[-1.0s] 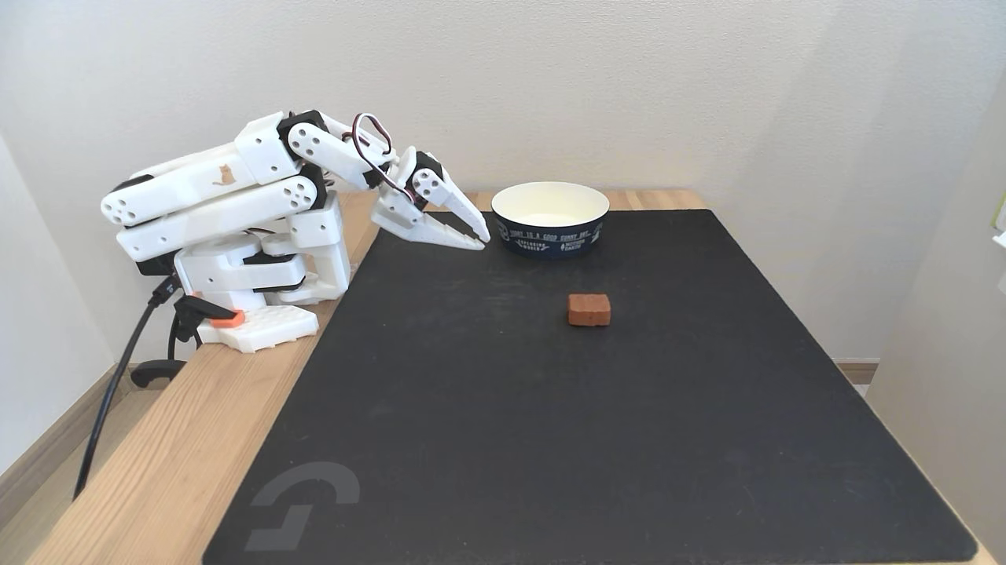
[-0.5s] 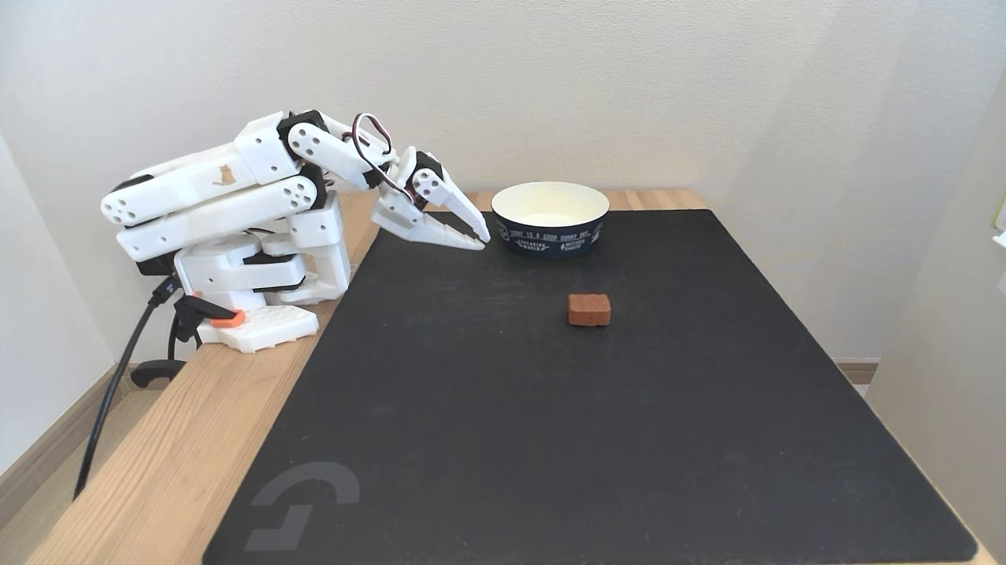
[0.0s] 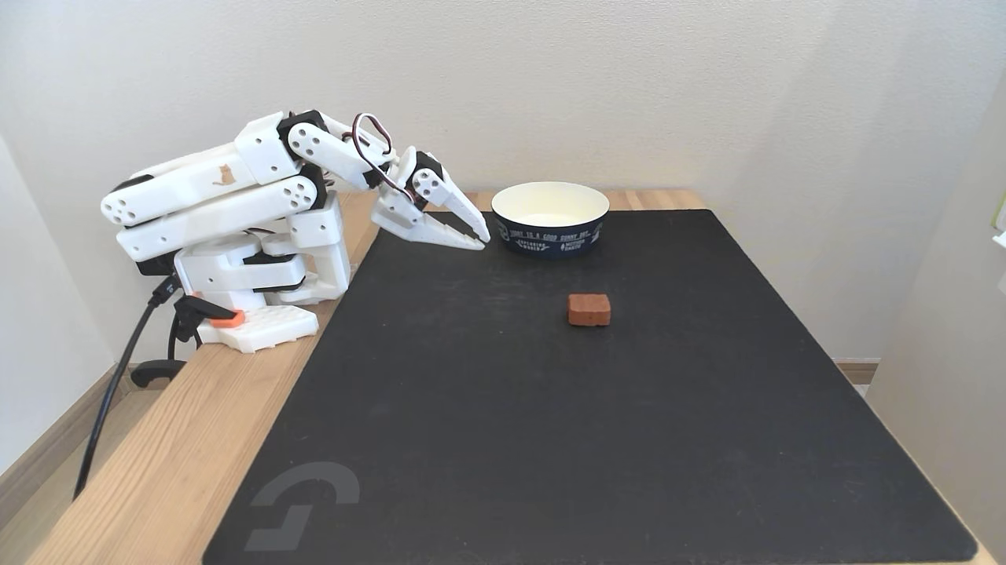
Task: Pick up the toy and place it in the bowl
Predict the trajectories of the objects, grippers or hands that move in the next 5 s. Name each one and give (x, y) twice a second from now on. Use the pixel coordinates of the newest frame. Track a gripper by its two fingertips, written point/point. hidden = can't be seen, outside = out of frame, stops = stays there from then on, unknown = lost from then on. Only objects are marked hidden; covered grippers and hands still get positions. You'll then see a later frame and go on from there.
brown toy block: (589, 309) (589, 309) (589, 309) (589, 309) (589, 309) (590, 309) (588, 296) (567, 228) (558, 202) (563, 226) (563, 226)
white robot gripper: (484, 246)/(489, 240) (500, 235)/(529, 220) (517, 224)/(569, 200) (534, 234)/(606, 209) (555, 313)/(628, 311) (563, 320)/(628, 320) (567, 304)/(611, 303) (551, 239)/(588, 227) (539, 184)/(575, 163) (519, 201)/(548, 182) (488, 259)/(500, 249)

